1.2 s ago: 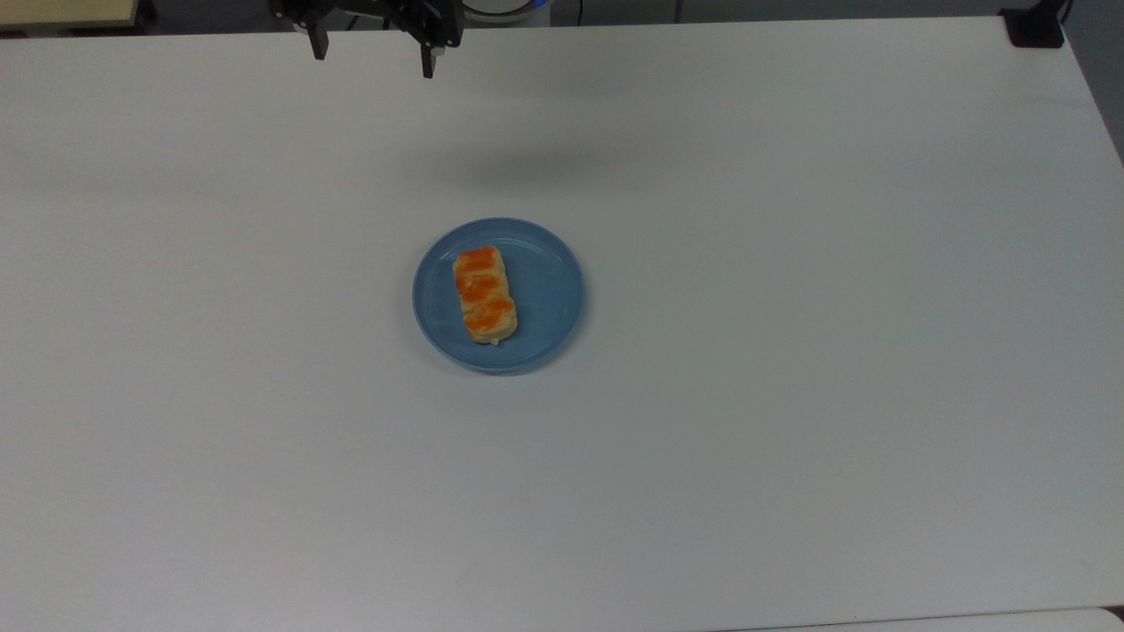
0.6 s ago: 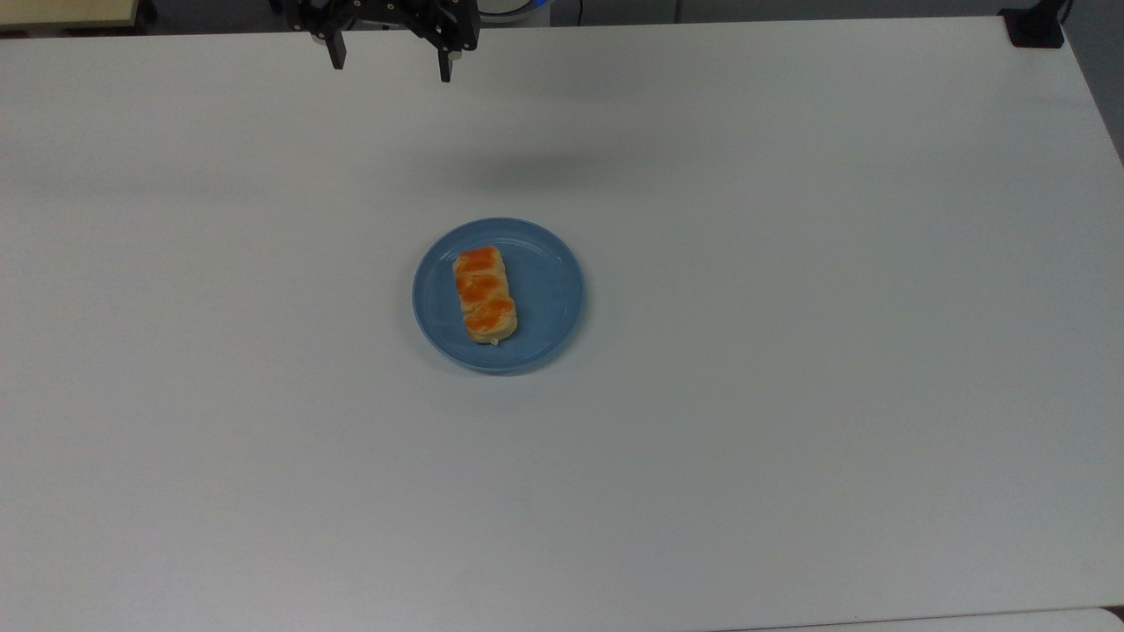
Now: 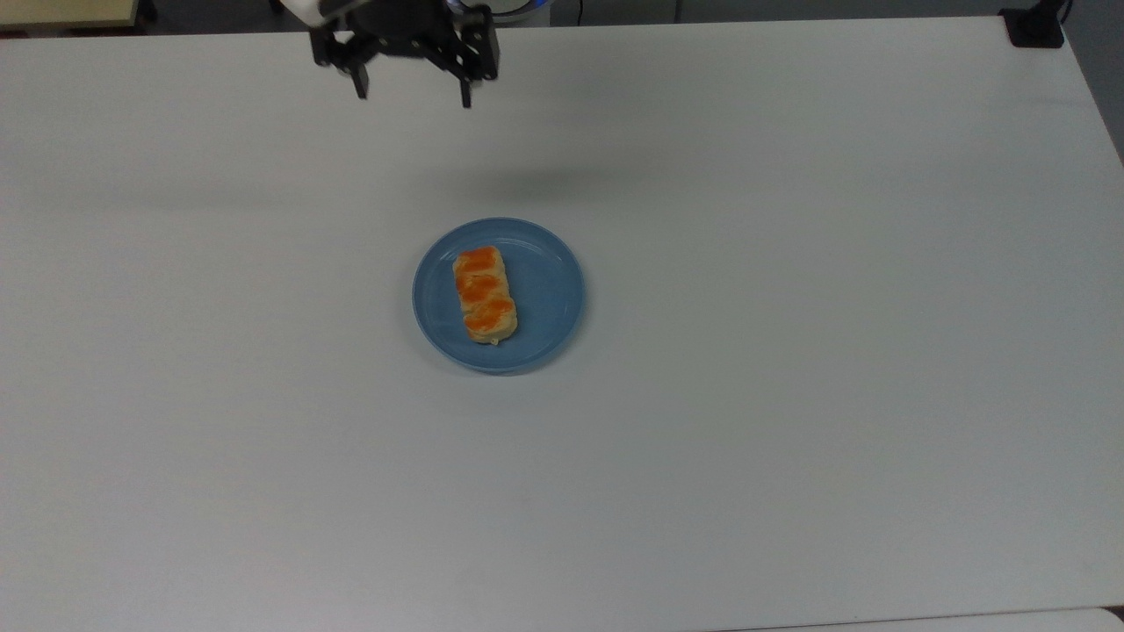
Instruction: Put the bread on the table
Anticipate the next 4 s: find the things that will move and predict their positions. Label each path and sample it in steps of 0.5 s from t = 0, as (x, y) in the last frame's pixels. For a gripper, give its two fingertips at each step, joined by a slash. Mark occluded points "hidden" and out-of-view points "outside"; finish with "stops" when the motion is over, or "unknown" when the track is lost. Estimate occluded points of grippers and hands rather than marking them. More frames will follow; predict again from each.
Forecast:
golden bread roll: (485, 295) (485, 295) (485, 295) (483, 297) (464, 298) (343, 285) (306, 314) stops
gripper: (371, 94)/(463, 101) (424, 191)/(508, 193) (433, 277)/(509, 277) (458, 302)/(521, 300) (461, 303)/(484, 302) (331, 289)/(357, 289) (282, 319)/(334, 321) (311, 289)/(396, 298) (415, 149)/(507, 157)

